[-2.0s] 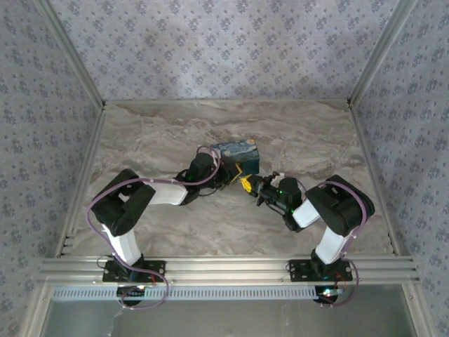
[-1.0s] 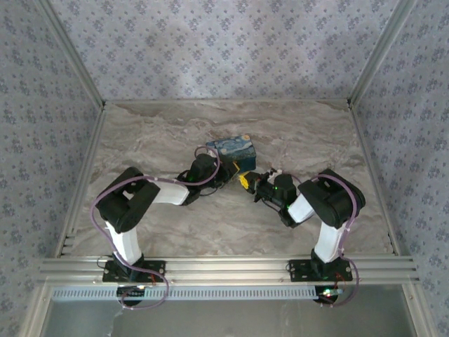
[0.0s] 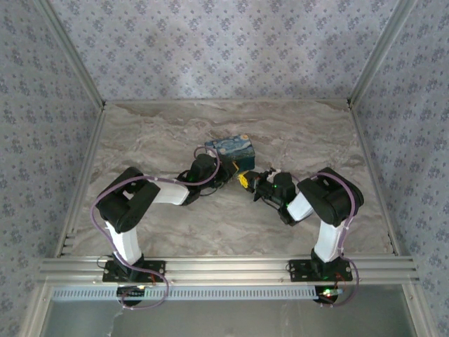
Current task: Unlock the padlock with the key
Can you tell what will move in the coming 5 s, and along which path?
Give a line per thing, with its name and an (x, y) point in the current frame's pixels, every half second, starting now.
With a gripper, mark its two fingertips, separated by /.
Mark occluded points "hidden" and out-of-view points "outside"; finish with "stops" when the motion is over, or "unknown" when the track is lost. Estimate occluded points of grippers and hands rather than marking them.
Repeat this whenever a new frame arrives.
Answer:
blue Starry Night box: (230, 154) (232, 156) (235, 158) (237, 160) (238, 162) (239, 164) (239, 164) (238, 163) (236, 163) stops
small metal key: (238, 176) (239, 177) (240, 180) (241, 181) (242, 183) (243, 184) hidden hidden hidden hidden hidden
robot's left gripper: (237, 170)/(238, 169) (238, 170)/(239, 169) (239, 171)/(240, 170) (242, 175)/(243, 174) (242, 176)/(242, 175) (241, 177)/(242, 176) (242, 177)/(242, 176) (242, 177)/(243, 176) (241, 176)/(242, 175) (236, 183)/(237, 182) (233, 187)/(237, 182)
robot's right gripper: (240, 174)/(240, 174) (240, 172)/(240, 175) (243, 174)/(242, 182) (256, 177)/(259, 182) (250, 186)/(258, 186) (242, 187)/(250, 185) (239, 185)/(246, 183) (240, 184)/(245, 183) (241, 183)/(241, 183) (237, 189)/(238, 189) (238, 192)/(239, 192)

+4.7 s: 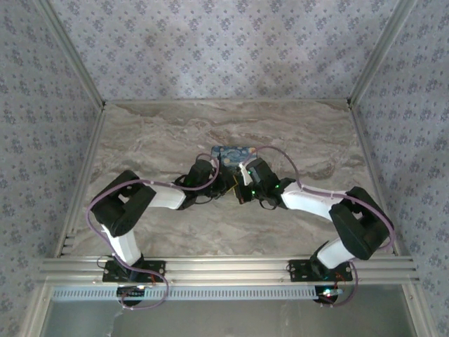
small blue padlock: hidden hidden (237, 183) (234, 185) (232, 186) (229, 191) hidden hidden hidden hidden hidden
robot's left gripper: (235, 184)/(237, 182) (231, 189)/(235, 185) (214, 180)/(220, 175) (201, 178)/(207, 173) (200, 173)/(207, 168) (201, 171)/(211, 166) stops
robot's right gripper: (237, 190)/(237, 190) (239, 193)/(240, 192) (240, 193)/(241, 193) (236, 194)/(237, 194) (236, 195)/(236, 194) (232, 198)/(232, 198) (233, 198)/(233, 197) (232, 196)/(232, 195) (230, 194)/(230, 193) (229, 193)/(229, 192) (225, 192)/(226, 192)

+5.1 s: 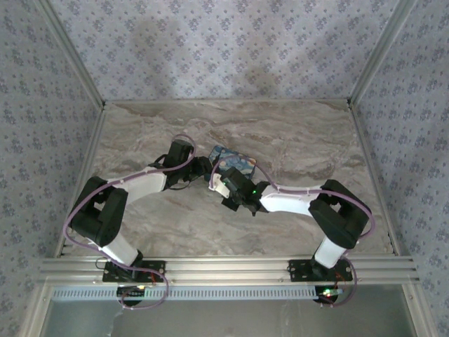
small blue padlock: hidden hidden hidden hidden hidden hidden (215, 187) (213, 185) (211, 182) (222, 185) (235, 186)
robot's right gripper: (226, 193)/(226, 192) (226, 193)/(226, 192) (222, 191)/(222, 191) (219, 188)/(219, 188) (224, 194)/(224, 193) (216, 190)/(216, 189) (215, 188)/(215, 187) (216, 190)/(216, 190) (211, 185)/(211, 185) (228, 194)/(228, 194) (240, 194)/(241, 194)

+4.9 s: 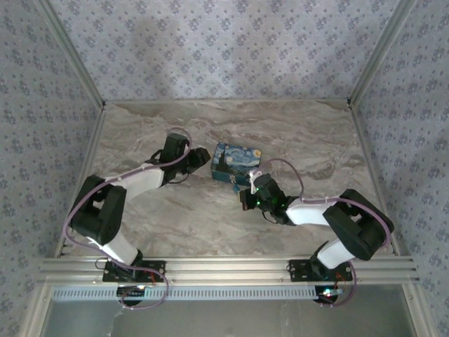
blue Starry Night box: (236, 165) (240, 163) (243, 161) stops
small blue padlock: (235, 186) (235, 184) (234, 181) (230, 180) (227, 179) (216, 198) (213, 205) (212, 208) stops
robot's left gripper: (201, 162)/(208, 156) (212, 160)/(219, 155) (217, 160)/(224, 155) (220, 163)/(227, 158) (205, 162)/(212, 158) (190, 173)/(198, 168) (182, 184)/(190, 179) (181, 186)/(190, 180) (171, 180)/(191, 170) (131, 165)/(157, 160) (123, 168)/(147, 164)
robot's right gripper: (240, 194)/(241, 194) (244, 190)/(245, 190) (243, 185)/(243, 185) (237, 178)/(237, 178) (235, 179)/(235, 178) (225, 194)/(225, 194) (219, 209)/(219, 209) (229, 203)/(236, 201) (261, 177)/(283, 178) (307, 162)/(333, 169) (305, 164)/(330, 168)

